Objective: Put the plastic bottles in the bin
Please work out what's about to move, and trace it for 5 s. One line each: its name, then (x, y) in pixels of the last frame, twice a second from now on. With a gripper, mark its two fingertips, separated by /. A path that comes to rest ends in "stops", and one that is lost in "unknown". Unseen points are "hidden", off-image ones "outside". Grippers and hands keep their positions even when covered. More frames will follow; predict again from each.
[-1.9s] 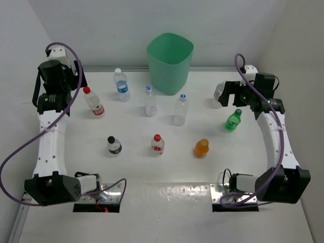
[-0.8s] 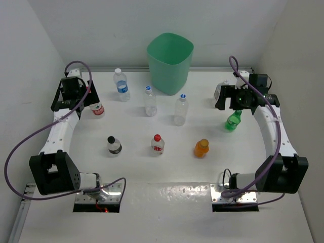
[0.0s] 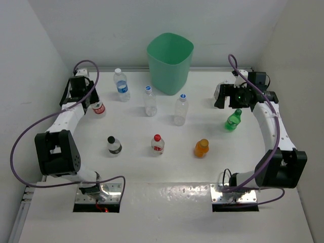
tall clear bottle with red cap and red label: (95, 102) (101, 38) (138, 41) (169, 53) (161, 66) (161, 66) (161, 66) (161, 66) (162, 66) (168, 64) (171, 63)
clear bottle with blue cap: (181, 110) (181, 110) (181, 110) (181, 110) (181, 110) (181, 106) (183, 78) (184, 54) (180, 48) (175, 65) (172, 72)
robot's left gripper: (90, 98)/(97, 96) (93, 35)/(102, 35) (158, 27)/(166, 29) (157, 33)/(175, 38) (123, 13)/(146, 15) (95, 26)/(119, 27) (80, 60)/(101, 57) (94, 92)/(111, 90) (101, 89)/(117, 87) (112, 77)/(127, 79) (119, 77)/(129, 78)
robot's right gripper: (215, 105)/(232, 104) (213, 104)/(230, 103) (214, 102)/(230, 101) (210, 104)/(225, 97) (184, 114)/(196, 103) (176, 109)/(188, 101) (176, 100)/(184, 96) (185, 41)/(196, 36) (177, 43)/(190, 40) (181, 40)/(196, 37) (218, 51)/(236, 49)

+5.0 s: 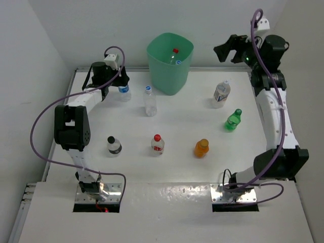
water bottle with blue label and white cap: (123, 86) (131, 34) (150, 35) (166, 60) (169, 67) (169, 67) (169, 67) (169, 67) (168, 69) stops
clear bottle with white label and white cap: (221, 95) (221, 95) (221, 95) (221, 95) (221, 95) (221, 93) (212, 38) (187, 35) (174, 49) (171, 57) (171, 58)
robot's left gripper: (118, 77)/(129, 78) (108, 36)/(119, 37) (158, 20)/(170, 23) (151, 38)/(169, 42) (135, 10)/(157, 15) (115, 32)/(136, 35) (91, 67)/(110, 68) (96, 82)/(114, 81) (115, 86)/(131, 89) (134, 90)/(148, 96) (145, 91)/(157, 98)
robot's right gripper: (216, 48)/(234, 45) (237, 92)/(256, 92) (235, 94)/(254, 95) (227, 93)/(243, 93) (215, 89)/(230, 85) (217, 87)/(225, 85) (212, 40)/(223, 37) (178, 22)/(189, 18) (175, 32)/(190, 28) (213, 21)/(232, 17) (230, 57)/(246, 58)

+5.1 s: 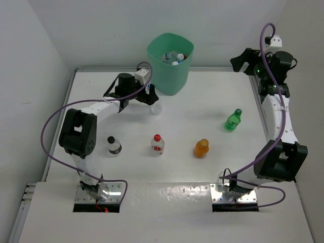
clear bottle with blue and white cap: (153, 100) (154, 95) (145, 36) (156, 44) (160, 52) (162, 57) stops
green soda bottle: (233, 120) (233, 120) (233, 120) (233, 120) (233, 120) (233, 120) (233, 120) (232, 115) (225, 47) (193, 35) (185, 47)
robot's left gripper: (147, 92)/(159, 98) (150, 90)/(157, 92) (135, 23)/(146, 30) (152, 41)/(161, 45) (145, 34)/(161, 41) (99, 30)/(122, 37) (107, 49)/(126, 54) (106, 57)/(125, 62) (105, 60)/(124, 63) (109, 64)/(126, 66) (109, 66)/(127, 68)
robot's right gripper: (232, 59)/(248, 60) (232, 63)/(248, 63) (232, 72)/(248, 72) (231, 75)/(247, 76) (229, 79)/(245, 79) (233, 101)/(250, 99) (230, 115)/(244, 114) (234, 112)/(239, 112) (230, 46)/(236, 45) (198, 31)/(202, 30) (183, 35)/(196, 33)

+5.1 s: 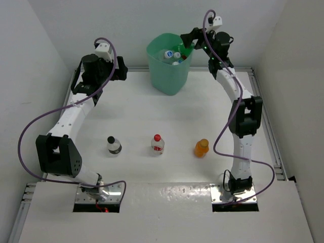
small clear bottle with red cap and red label: (157, 145) (157, 145) (157, 145) (157, 145) (163, 134) (160, 39) (161, 35) (159, 46) stops
orange juice bottle: (201, 148) (201, 148) (201, 148) (201, 148) (201, 148) (201, 148) (201, 148) (201, 148) (202, 148) (202, 146) (199, 113)
robot's left gripper: (109, 66)/(127, 68) (128, 85)/(138, 100) (154, 128)/(151, 147) (161, 135)/(159, 152) (165, 129)/(164, 139) (155, 31)/(164, 41) (156, 31)/(165, 36) (150, 20)/(167, 29) (113, 3)/(139, 16) (107, 41)/(129, 50) (105, 43)/(127, 51)
robot's right gripper: (182, 35)/(195, 33) (211, 37)/(227, 33) (228, 92)/(242, 92) (226, 97)/(240, 97) (223, 103)/(237, 102) (217, 110)/(230, 107) (211, 123)/(222, 116) (206, 141)/(215, 129) (199, 146)/(207, 133) (199, 145)/(203, 138) (198, 127)/(202, 122)

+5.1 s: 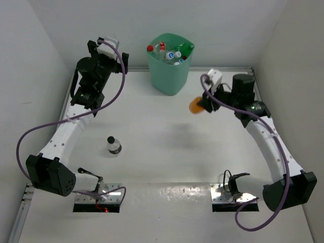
orange juice bottle: (198, 104) (193, 40) (181, 39) (175, 44) stops
small bottle with black cap and black label: (114, 146) (114, 146) (114, 146) (114, 146) (114, 146) (114, 146) (115, 144) (117, 123) (131, 67) (158, 33) (165, 38)
robot's left gripper: (106, 46)/(127, 54) (109, 52)/(129, 58) (106, 59)/(125, 63) (97, 75)/(114, 83) (101, 111)/(108, 126) (107, 133)/(110, 151) (111, 132)/(115, 148) (117, 135)/(119, 145) (125, 43)/(135, 53) (153, 23)/(163, 29) (161, 34)/(170, 40)
robot's right gripper: (198, 102)/(203, 96) (197, 24)/(203, 20) (180, 38)/(187, 34) (181, 28)/(195, 21) (211, 53)/(227, 45) (214, 81)/(229, 76) (214, 83)/(228, 78) (213, 84)/(227, 79) (213, 88)/(226, 83) (214, 91)/(227, 87) (215, 93)/(228, 89)

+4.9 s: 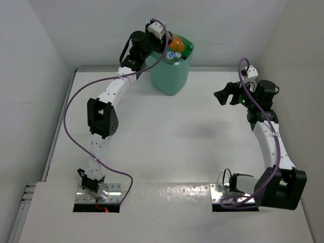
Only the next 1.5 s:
robot's left gripper: (161, 34)/(170, 40) (157, 36)/(172, 45) (164, 27)/(179, 39) (141, 31)/(160, 42)

